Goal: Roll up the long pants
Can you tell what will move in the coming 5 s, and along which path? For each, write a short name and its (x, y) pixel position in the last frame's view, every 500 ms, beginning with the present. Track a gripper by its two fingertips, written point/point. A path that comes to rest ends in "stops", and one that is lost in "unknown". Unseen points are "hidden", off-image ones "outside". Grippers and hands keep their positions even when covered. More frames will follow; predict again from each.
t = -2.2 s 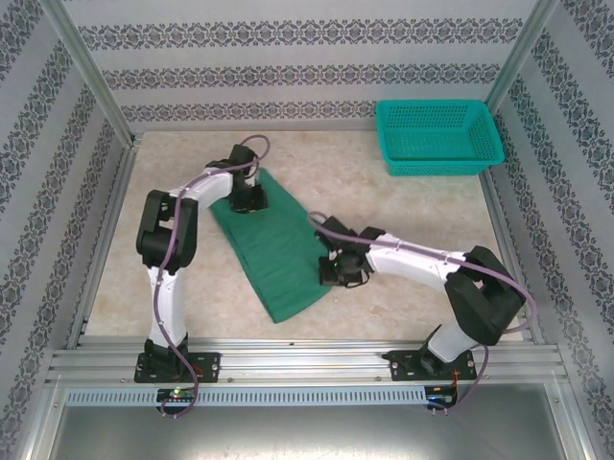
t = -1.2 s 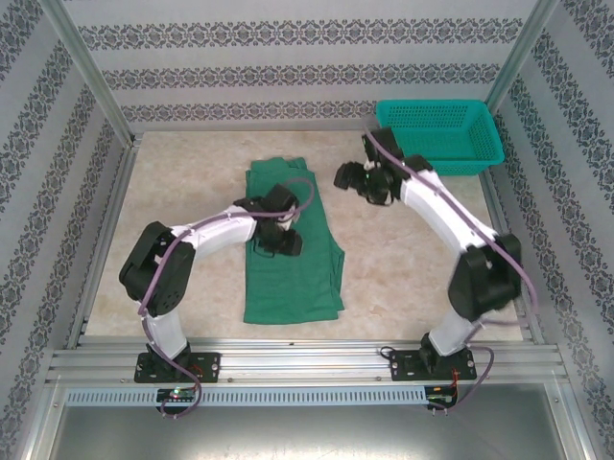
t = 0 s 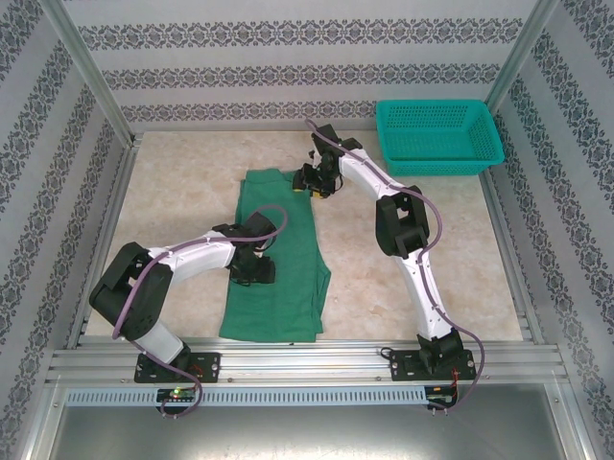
green long pants: (276, 262) (278, 262) (280, 259) (283, 255) (284, 255) (284, 255) (287, 251) (299, 234) stops
robot's left gripper: (255, 280)/(268, 280) (259, 277)/(271, 277) (260, 276)/(271, 277) (263, 274)/(274, 274) (248, 259)/(260, 258) (254, 257)/(267, 257) (301, 215)/(312, 215) (308, 199)/(322, 200) (258, 235)/(288, 251) (276, 276)/(300, 303) (271, 286)/(286, 316)
robot's right gripper: (297, 190)/(312, 195) (297, 194)/(298, 194) (278, 191)/(279, 191) (307, 180)/(320, 183) (286, 159)/(299, 161) (298, 190)/(310, 192) (338, 217)/(339, 217) (327, 226)/(343, 227) (340, 237)/(372, 243) (346, 233)/(378, 241) (350, 234)/(381, 244)

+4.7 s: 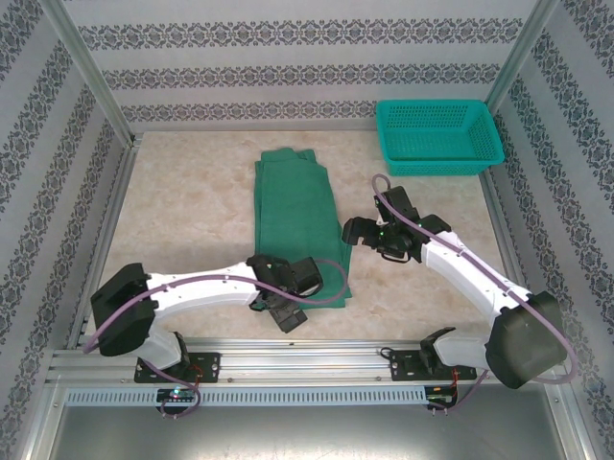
robot's left gripper: (273, 287)/(292, 318) (275, 291)/(283, 308) (306, 282)/(313, 296) (282, 289)/(294, 315) (287, 298)/(287, 298) (308, 298)/(309, 299) (317, 284)/(319, 286) (320, 290)/(322, 291) (326, 292)/(329, 293) (332, 288)/(336, 289) (306, 280)/(312, 285)
robot's right gripper: (349, 235)/(381, 244) (350, 236)/(381, 245) (362, 234)/(393, 246) (364, 238)/(394, 250) (365, 246)/(395, 258) (374, 257)/(391, 265) (366, 264)/(385, 274) (356, 262)/(375, 271) (369, 269)/(370, 269) (361, 271)/(361, 271) (352, 267)/(352, 268)

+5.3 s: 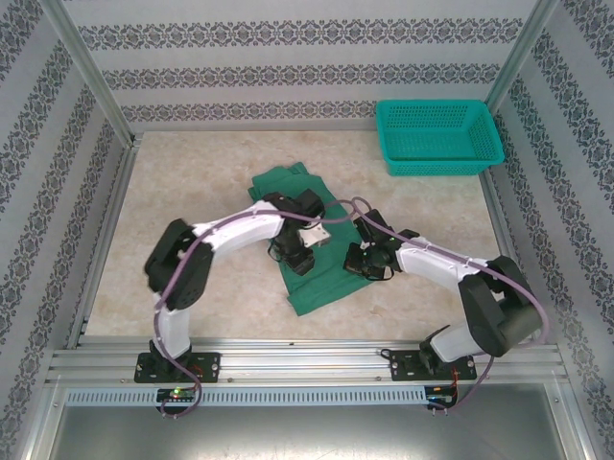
robot's left gripper: (297, 264)/(303, 272) (308, 279)/(317, 302) (313, 277)/(321, 302) (317, 277)/(327, 310) (325, 288)/(326, 289) (325, 299)/(326, 302) (321, 267)/(322, 267) (313, 274)/(315, 274) (298, 257)/(304, 261) (299, 272)/(302, 279) (303, 270)/(307, 286)
robot's right gripper: (350, 269)/(350, 269) (348, 269)/(348, 269) (348, 269)/(348, 269) (348, 269)/(348, 269) (350, 264)/(350, 264) (368, 226)/(373, 228) (370, 240)/(376, 243) (348, 258)/(349, 258) (335, 257)/(335, 257) (334, 256)/(335, 257) (343, 254)/(344, 255)

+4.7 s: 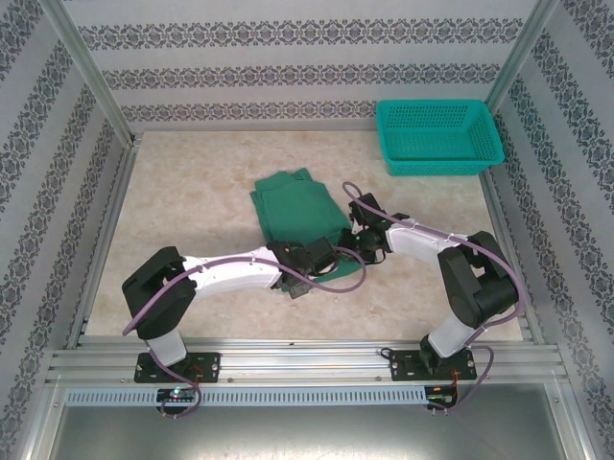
green long pants: (306, 229) (308, 228) (308, 226) (307, 224) (306, 223) (311, 232) (314, 241) (313, 243) (305, 240) (298, 237) (296, 232)
robot's left gripper: (296, 270)/(301, 280) (305, 268)/(308, 286) (306, 254)/(308, 287) (304, 260)/(308, 288) (308, 270)/(308, 271) (315, 276)/(315, 278) (323, 271)/(324, 272) (314, 267)/(314, 267) (309, 264)/(310, 264) (295, 252)/(300, 258) (280, 259)/(282, 261)
robot's right gripper: (340, 255)/(341, 255) (343, 254)/(343, 254) (341, 254)/(342, 254) (340, 251)/(341, 251) (343, 244)/(344, 244) (351, 237)/(360, 241) (363, 222)/(376, 229) (355, 227)/(363, 230) (327, 246)/(329, 247) (316, 246)/(316, 247) (316, 244)/(317, 244)

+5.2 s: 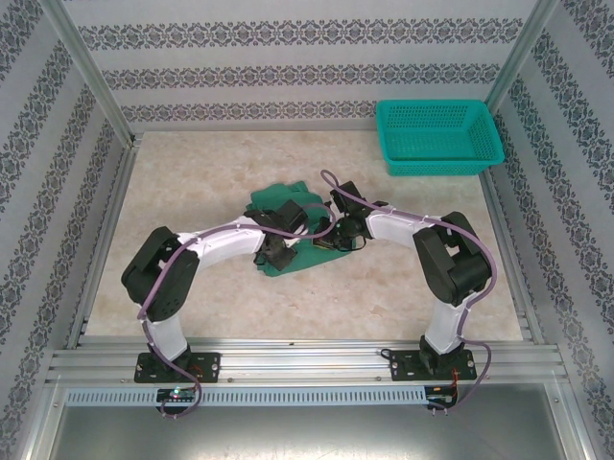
green long pants: (296, 230) (299, 227) (302, 226) (305, 224) (308, 222) (307, 237) (302, 250) (291, 248) (284, 251) (277, 256) (274, 258)
robot's left gripper: (277, 256)/(279, 258) (297, 252)/(306, 267) (311, 259)/(314, 281) (311, 246)/(314, 268) (316, 255)/(316, 256) (307, 263)/(308, 264) (312, 268)/(313, 268) (295, 245)/(296, 245) (294, 256)/(295, 256) (290, 269)/(291, 269) (289, 270)/(290, 270)
robot's right gripper: (316, 244)/(316, 244) (326, 243)/(327, 243) (334, 245)/(334, 246) (337, 240)/(337, 240) (341, 232)/(341, 232) (363, 207)/(376, 214) (364, 216)/(377, 223) (348, 217)/(360, 222) (314, 222)/(338, 231) (291, 227)/(317, 234) (291, 243)/(317, 247)

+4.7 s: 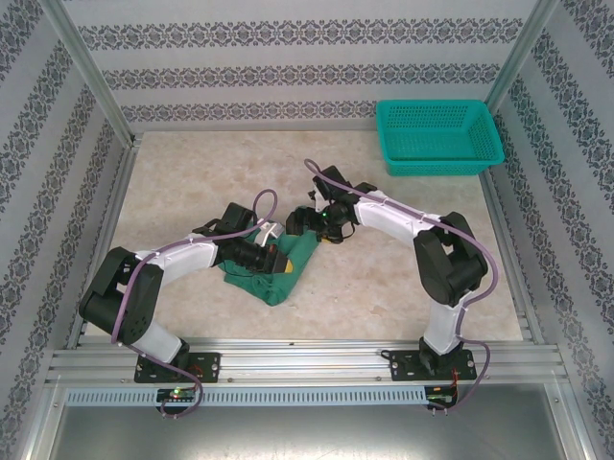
green long pants: (274, 258) (273, 258) (312, 263) (308, 260) (305, 260) (292, 258) (287, 255) (283, 253) (282, 249) (282, 247) (286, 258)
robot's left gripper: (290, 270)/(290, 270) (290, 268)/(290, 268) (324, 272)/(324, 272) (316, 264)/(316, 264) (309, 271)/(309, 271) (296, 266)/(301, 268) (308, 273)/(315, 284) (297, 258)/(304, 274) (284, 261)/(296, 278) (296, 270)/(297, 271) (306, 276)/(306, 277)
robot's right gripper: (291, 234)/(317, 240) (303, 246)/(309, 247) (345, 255)/(350, 256) (339, 246)/(363, 254) (334, 246)/(334, 246) (312, 247)/(313, 247) (307, 247)/(308, 247) (306, 247)/(306, 247) (302, 245)/(303, 245) (307, 243)/(307, 243) (322, 234)/(345, 245)

